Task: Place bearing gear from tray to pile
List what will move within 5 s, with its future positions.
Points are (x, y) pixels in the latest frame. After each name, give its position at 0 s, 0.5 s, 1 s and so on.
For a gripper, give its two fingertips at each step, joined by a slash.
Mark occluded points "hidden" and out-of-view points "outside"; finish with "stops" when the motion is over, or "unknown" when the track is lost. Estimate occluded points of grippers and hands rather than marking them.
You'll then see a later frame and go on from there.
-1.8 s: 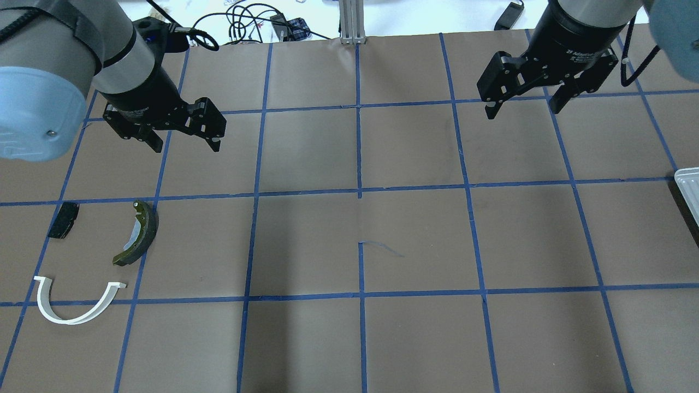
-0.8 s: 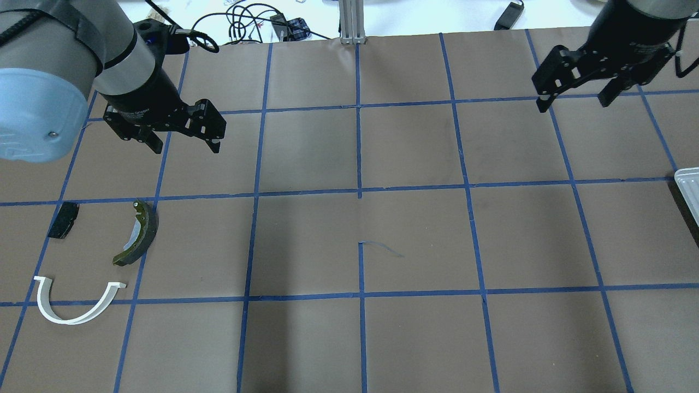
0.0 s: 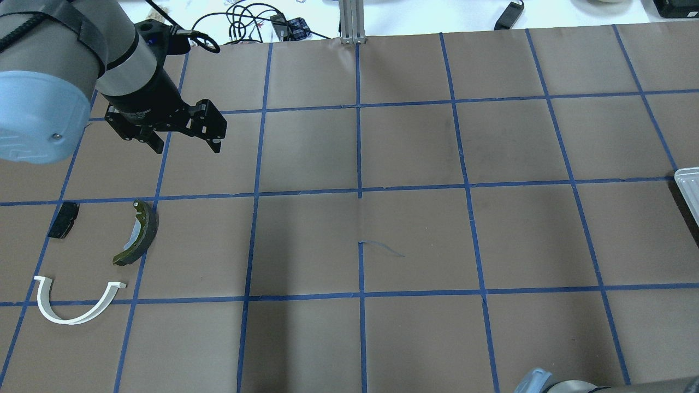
small black bearing gear: hidden hidden hidden hidden hidden hidden hidden (609, 157) (518, 167) (402, 188) (348, 217)
robot's left gripper: (165, 150)/(217, 149) (166, 150)/(218, 149) (166, 149)/(218, 148) (166, 147)/(218, 146) (166, 145)/(218, 144) (166, 145)/(218, 145) (166, 145)/(217, 144) (166, 145)/(217, 144) (166, 146)/(218, 145) (153, 146)/(205, 144) (147, 148)/(198, 144)
robot's right gripper: outside outside outside outside outside outside outside (656, 165)/(668, 164) (503, 154)/(514, 154) (394, 191)/(405, 191) (345, 222)/(356, 221)

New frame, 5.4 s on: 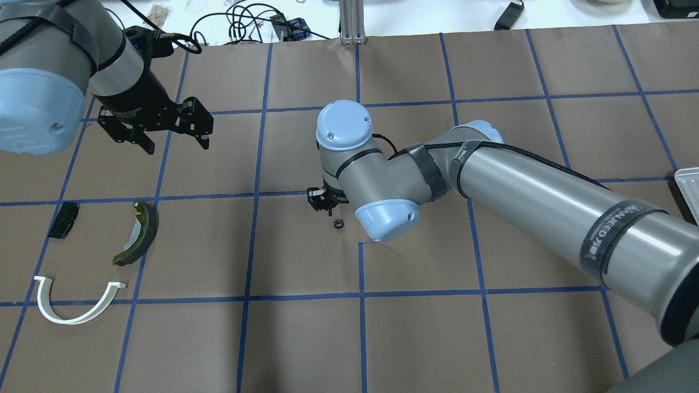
small black bearing gear: (339, 224) (339, 224) (339, 224) (339, 224) (339, 224) (339, 224) (337, 221) (318, 206) (248, 163) (161, 165) (94, 199)
robot's left gripper: (156, 150)/(206, 145) (201, 158)/(249, 157) (275, 191)/(318, 193) (312, 220)/(352, 220) (321, 223)/(357, 224) (327, 225)/(352, 226) (331, 226)/(348, 227) (323, 209)/(333, 210) (246, 164)/(257, 163) (152, 163)/(162, 162) (91, 200)/(101, 199)
robot's right gripper: (337, 215)/(360, 213) (407, 160)/(448, 156) (522, 135)/(568, 131) (653, 165)/outside outside outside outside outside outside outside outside

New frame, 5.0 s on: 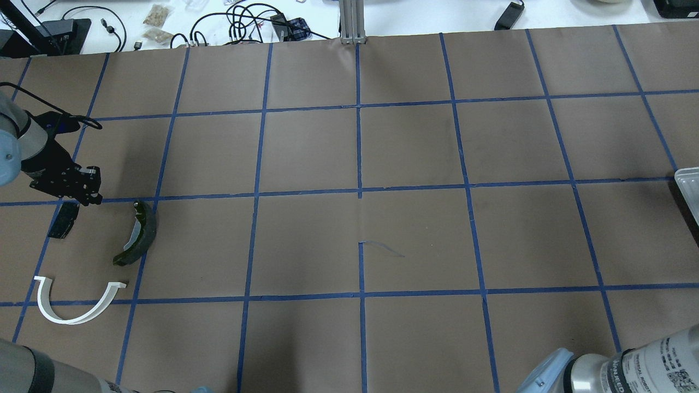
small black bearing gear: (91, 201) (100, 217) (108, 228) (112, 229) (114, 229) (114, 229) (114, 229) (114, 229) hidden hidden hidden
small black bearing gear: hidden hidden (532, 151) (399, 185) (340, 216) (334, 225) stops
robot's left gripper: (91, 202)/(101, 200) (99, 223)/(109, 222) (107, 231)/(117, 229) (105, 229)/(119, 228) (84, 200)/(122, 198) (112, 158)/(152, 154) (187, 149)/(228, 148) (264, 182)/(305, 181) (307, 216)/(346, 211) (317, 224)/(351, 220) (322, 225)/(349, 222)
robot's right gripper: outside (674, 155)/(685, 153) (514, 139)/(524, 138) (386, 181)/(396, 181) (338, 223)/(348, 223) (330, 215)/(357, 214) (392, 140)/(438, 137) (471, 100)/(528, 96) (484, 115)/(542, 108) (492, 124)/(551, 117) (496, 124)/(555, 118)

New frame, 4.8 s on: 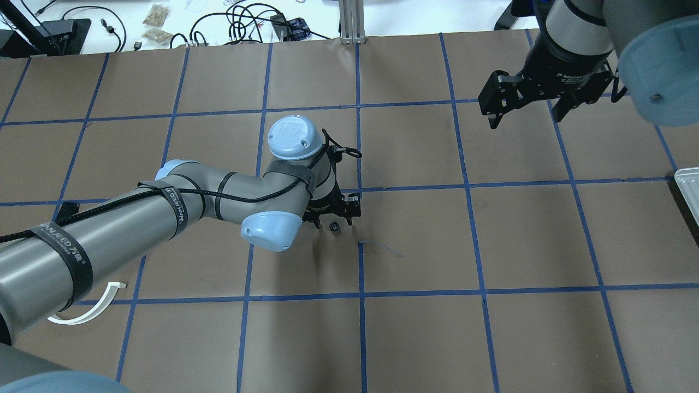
small black bearing gear: (334, 227) (334, 227) (326, 210) (256, 159) (131, 161) (88, 201) (94, 226) (97, 230) (99, 232) stops
robot's left gripper: (320, 225)/(349, 222) (325, 225)/(347, 222) (326, 211)/(336, 211) (252, 159)/(262, 158) (126, 160)/(136, 160) (79, 202)/(88, 202) (90, 226)/(99, 225) (94, 230)/(102, 230) stops

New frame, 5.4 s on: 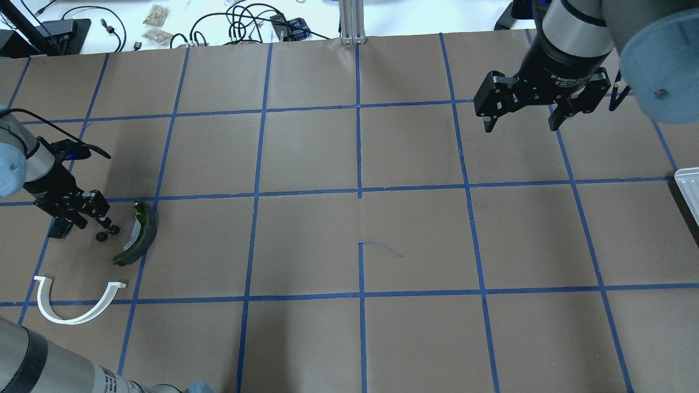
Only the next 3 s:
robot's left gripper: (87, 226)/(108, 226) (64, 193)/(102, 191) (88, 143)/(135, 140) (150, 139)/(203, 131) (168, 158)/(222, 152) (165, 169)/(220, 164) (163, 166)/(218, 161)

